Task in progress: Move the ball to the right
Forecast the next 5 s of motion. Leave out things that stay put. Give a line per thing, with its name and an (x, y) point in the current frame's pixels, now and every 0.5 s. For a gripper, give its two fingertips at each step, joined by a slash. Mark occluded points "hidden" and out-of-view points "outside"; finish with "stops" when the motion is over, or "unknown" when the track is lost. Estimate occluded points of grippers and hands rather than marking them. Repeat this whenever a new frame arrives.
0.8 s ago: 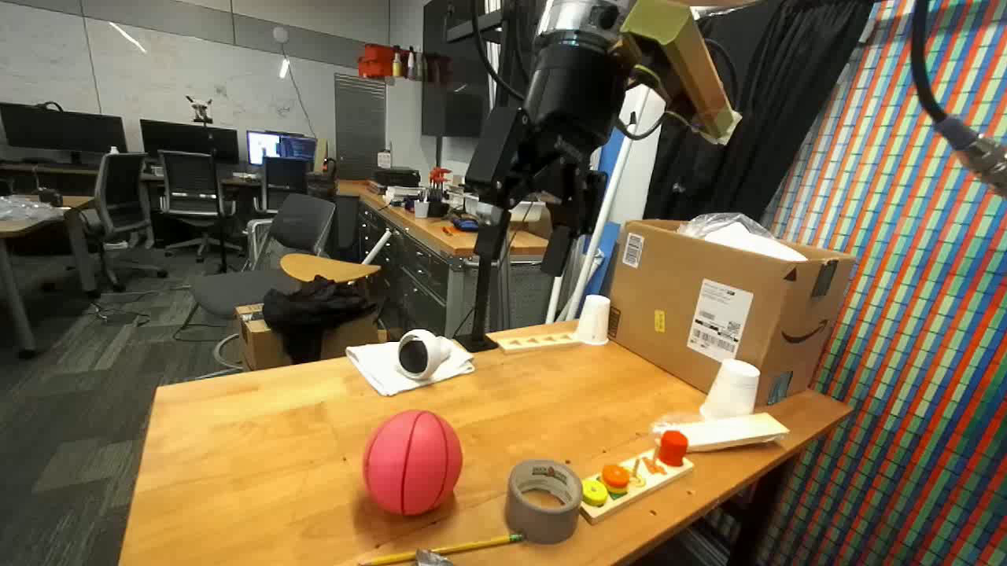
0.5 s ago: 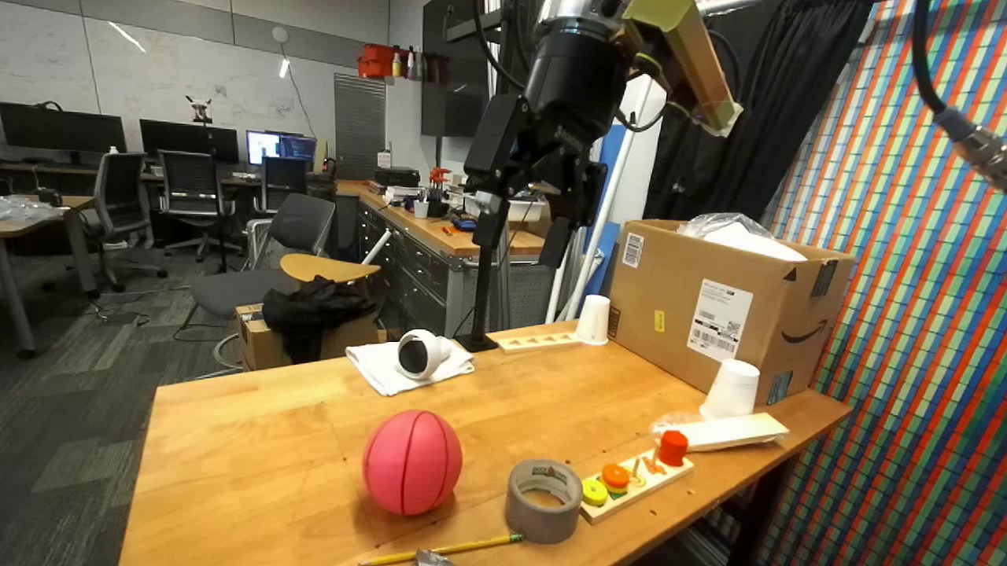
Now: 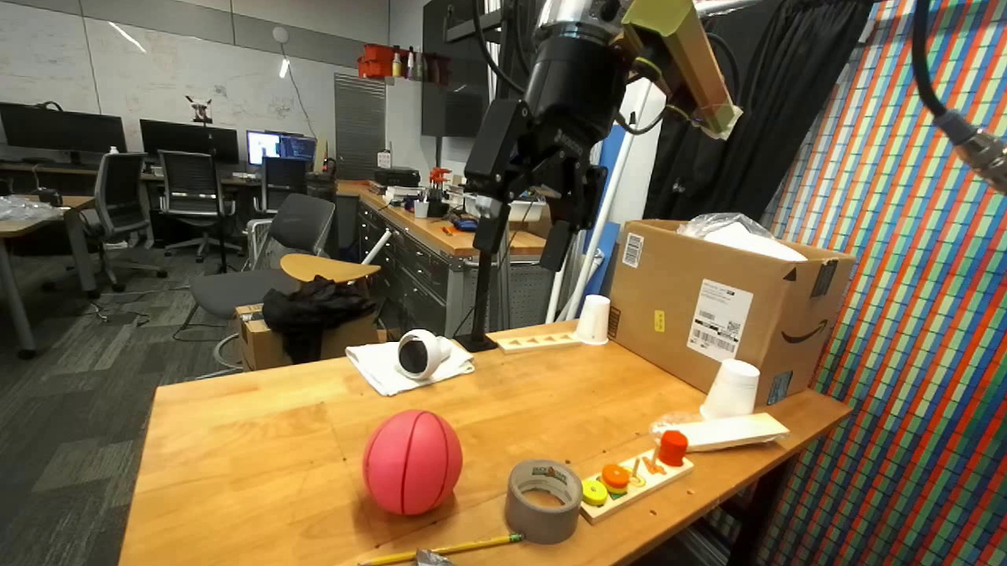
pink basketball: (412, 462) (412, 462) (412, 462) (412, 462) (412, 462) (412, 462) (441, 447) (510, 432) (589, 424) (623, 411) (626, 414)
gripper: (549, 268)/(490, 254) (482, 289)/(416, 293) (390, 351)/(314, 373) (336, 417)/(250, 440) (319, 473)/(231, 504) (331, 514)/(251, 542) (401, 482)/(343, 509) (554, 356)/(516, 385) (527, 358)/(483, 402) (518, 413)/(472, 463) (526, 458)/(479, 505)

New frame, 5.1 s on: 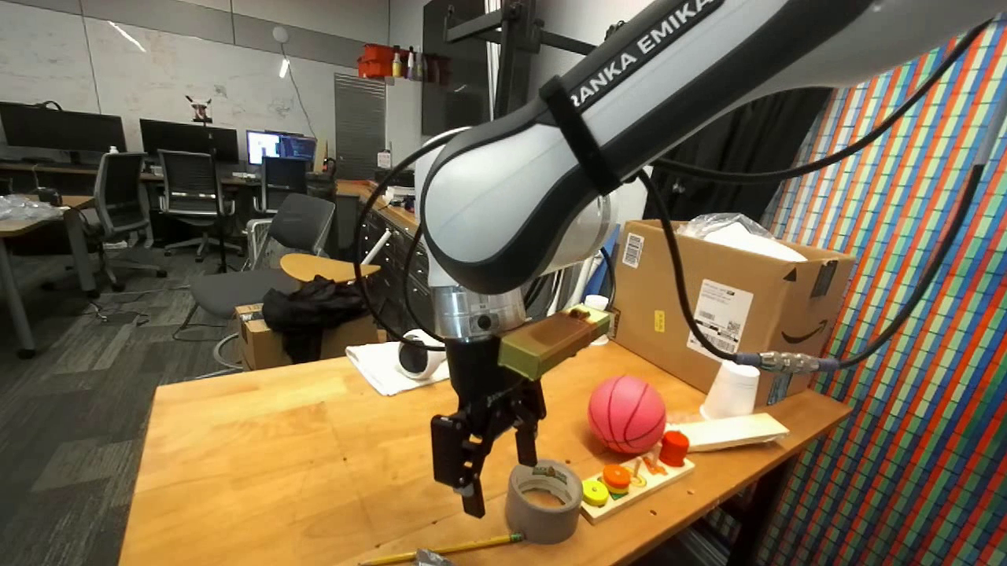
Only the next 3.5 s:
pink basketball: (626, 415) (617, 419) (608, 423) (604, 422) (621, 404) (646, 381) (655, 367) (648, 366)
gripper: (527, 462)/(479, 509) (545, 479)/(500, 526) (551, 467)/(512, 510) (549, 454)/(519, 491) (596, 422)/(583, 452) (634, 299)/(635, 326) (592, 260)/(600, 288) (575, 271)/(589, 298)

